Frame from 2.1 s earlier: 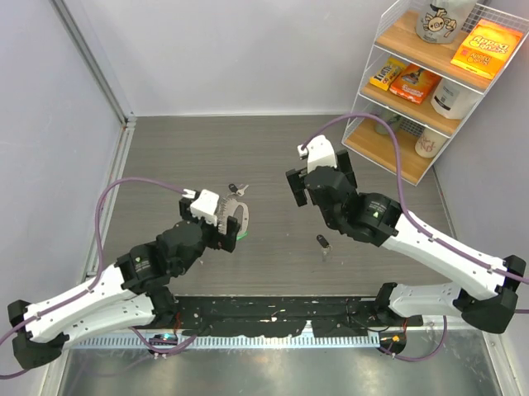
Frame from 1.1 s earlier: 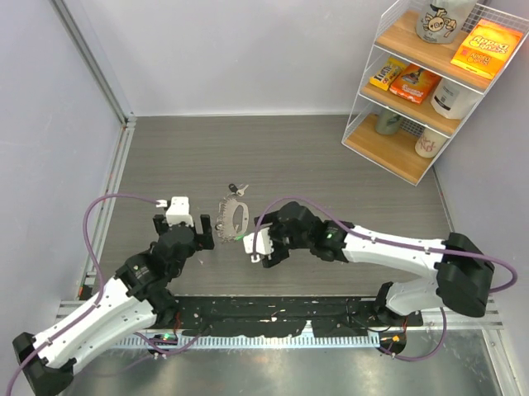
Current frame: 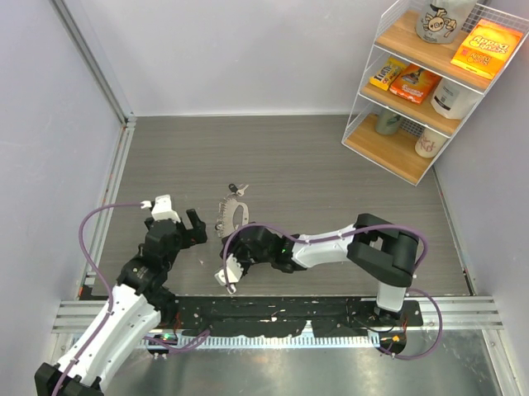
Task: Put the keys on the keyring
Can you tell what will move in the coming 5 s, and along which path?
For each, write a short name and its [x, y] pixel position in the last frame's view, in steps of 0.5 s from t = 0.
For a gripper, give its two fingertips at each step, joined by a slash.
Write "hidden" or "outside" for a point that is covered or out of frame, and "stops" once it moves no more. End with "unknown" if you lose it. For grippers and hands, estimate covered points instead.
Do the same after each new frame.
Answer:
metal keyring holder with green tag: [233, 216] [233, 216] [233, 216] [233, 216] [233, 216] [234, 217] [236, 228] [250, 246] [281, 245] [313, 259] [318, 281]
robot's left gripper: [176, 228]/[202, 223] [175, 228]/[202, 222] [176, 228]/[202, 222] [176, 228]/[202, 222] [176, 228]/[202, 222] [177, 227]/[203, 222] [187, 224]/[211, 223] [209, 219]/[228, 226] [239, 219]/[253, 230] [287, 212]/[299, 228] [324, 216]/[328, 236]
robot's right gripper: [230, 251]/[222, 241] [226, 247]/[221, 240] [226, 244]/[223, 240] [226, 242]/[224, 239] [224, 239]/[223, 239] [224, 239]/[224, 238] [229, 233]/[229, 233] [249, 233]/[249, 232] [287, 230]/[287, 229] [319, 241]/[319, 241] [324, 263]/[324, 263]

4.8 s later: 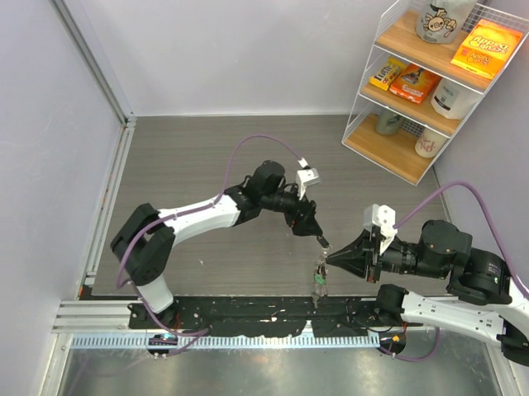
metal keyring holder with green tag: [320, 280] [312, 285] [312, 294] [315, 300] [314, 301] [314, 299] [312, 299] [312, 300] [313, 295] [308, 297] [304, 306]
black-headed key: [324, 245] [324, 245] [324, 245] [324, 245] [324, 245] [324, 245] [322, 249] [316, 255] [317, 240] [307, 236] [287, 253]
robot's left gripper: [315, 215]/[322, 233] [330, 222]/[332, 242] [336, 234]/[334, 252] [338, 235]/[336, 252] [335, 242]/[334, 253] [333, 245]/[332, 253] [330, 250]/[330, 252] [328, 252]/[328, 252] [326, 231]/[326, 231] [311, 229]/[311, 229] [287, 249]/[287, 249]
robot's right gripper: [325, 259]/[325, 258] [320, 273]/[320, 272] [317, 280]/[317, 280] [318, 285]/[318, 284] [318, 285]/[318, 285] [318, 286]/[318, 286] [318, 287]/[318, 286] [318, 286]/[318, 285] [318, 281]/[318, 281] [311, 283]/[311, 283] [310, 295]/[310, 294]

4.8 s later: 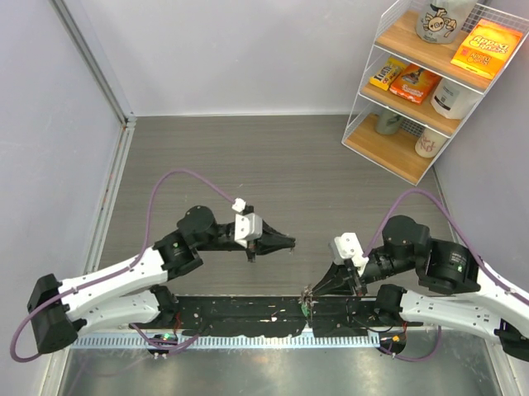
metal keyring holder with green tag: [307, 304] [298, 309] [289, 311] [284, 311] [277, 308] [273, 307] [274, 305] [276, 302] [283, 303] [284, 290] [282, 277]
black-headed key: [292, 247] [276, 266] [273, 280] [271, 288] [268, 294] [267, 296] [268, 295] [269, 294] [270, 294] [272, 285] [270, 269]
robot's left gripper: [294, 241]/[294, 241] [279, 262]/[279, 262] [274, 278]/[274, 278] [271, 285]/[271, 285] [270, 289]/[270, 289] [269, 289]/[269, 289] [268, 290]/[268, 290] [267, 290]/[267, 290] [267, 290]/[267, 290] [271, 278]/[271, 280] [272, 265]/[270, 278]
robot's right gripper: [311, 292]/[311, 291] [299, 296]/[298, 295] [288, 294]/[288, 294] [280, 293]/[280, 293] [277, 290]/[277, 290] [276, 292]/[275, 291] [275, 290]/[275, 290] [277, 286]/[277, 285] [277, 280]/[277, 280] [276, 268]/[275, 267] [275, 258]/[275, 257]

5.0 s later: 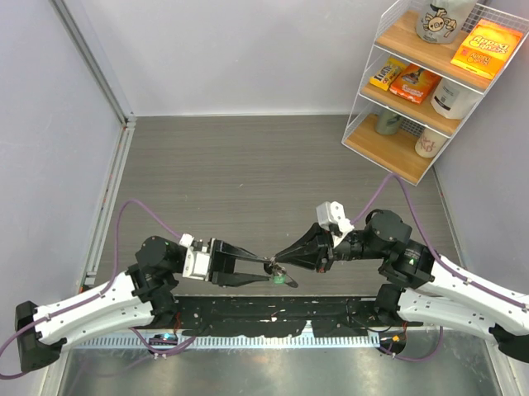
metal keyring holder with green tag: [282, 276] [270, 275] [269, 265] [268, 268] [269, 267] [268, 265] [265, 266] [266, 266] [266, 266] [265, 267] [270, 268]
black-headed key: [269, 267] [265, 254] [260, 247] [261, 250] [261, 249] [261, 249] [260, 252] [261, 252] [262, 254] [263, 257] [267, 259]
robot's left gripper: [272, 264]/[270, 277] [265, 242]/[268, 260] [259, 239]/[263, 258] [257, 236]/[261, 258] [261, 240]/[264, 263] [260, 241]/[263, 261] [262, 244]/[264, 260] [264, 247]/[265, 256] [265, 249]/[265, 253] [264, 252]/[264, 252] [269, 254]/[269, 254]
robot's right gripper: [276, 257]/[275, 257] [272, 253]/[272, 252] [271, 246]/[271, 246] [269, 249]/[269, 248] [269, 249]/[269, 249] [268, 249]/[268, 249] [267, 250]/[267, 249] [267, 251]/[267, 251] [268, 252]/[268, 251] [267, 252]/[267, 252] [269, 262]/[269, 252]

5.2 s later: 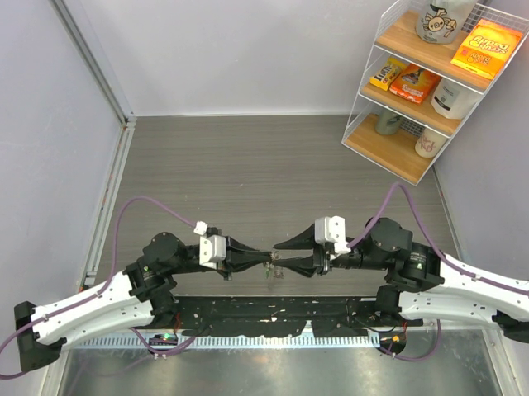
metal keyring holder with green tag: [274, 267] [274, 271] [276, 274] [276, 280] [272, 287] [274, 288] [276, 283] [277, 276] [274, 276] stops
black-headed key: [270, 261] [272, 263] [273, 268] [274, 273] [270, 278] [271, 279] [274, 274] [275, 269] [274, 268] stops
robot's left gripper: [271, 256]/[271, 256] [271, 260]/[271, 260] [274, 262]/[274, 262] [273, 269]/[273, 269] [268, 276]/[268, 276] [272, 277]/[272, 277] [275, 268]/[275, 268] [276, 264]/[276, 264] [274, 264]/[274, 264] stops
robot's right gripper: [273, 261]/[274, 247] [285, 247]/[297, 221] [306, 232]/[333, 214] [315, 234]/[345, 219] [303, 247]/[325, 222] [296, 263]/[300, 242] [290, 271]/[291, 252] [282, 268]/[282, 253] [277, 266]/[277, 257] [275, 266]/[275, 260] [273, 263]/[273, 262]

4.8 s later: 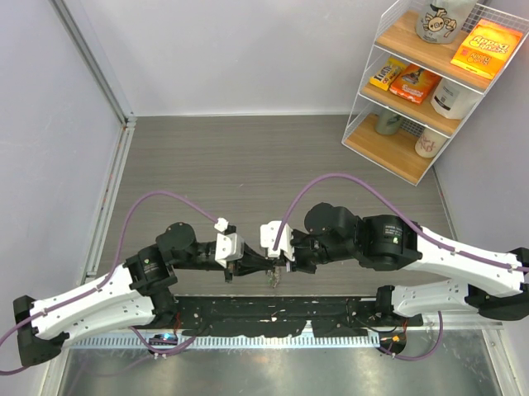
robot's left gripper: [273, 264]/[273, 264] [268, 260]/[268, 264] [263, 250]/[264, 264] [262, 251]/[264, 267] [264, 261]/[264, 276] [265, 272]/[265, 273] [265, 271]/[265, 271] [264, 269]/[264, 270] [263, 260]/[263, 266] [263, 254]/[263, 266] [262, 253]/[263, 264]
robot's right gripper: [275, 263]/[275, 262] [273, 262]/[273, 261] [276, 260]/[276, 259] [273, 266]/[273, 266] [272, 269]/[272, 268] [272, 270]/[272, 270] [271, 263]/[271, 263] [264, 258]/[264, 258] stops

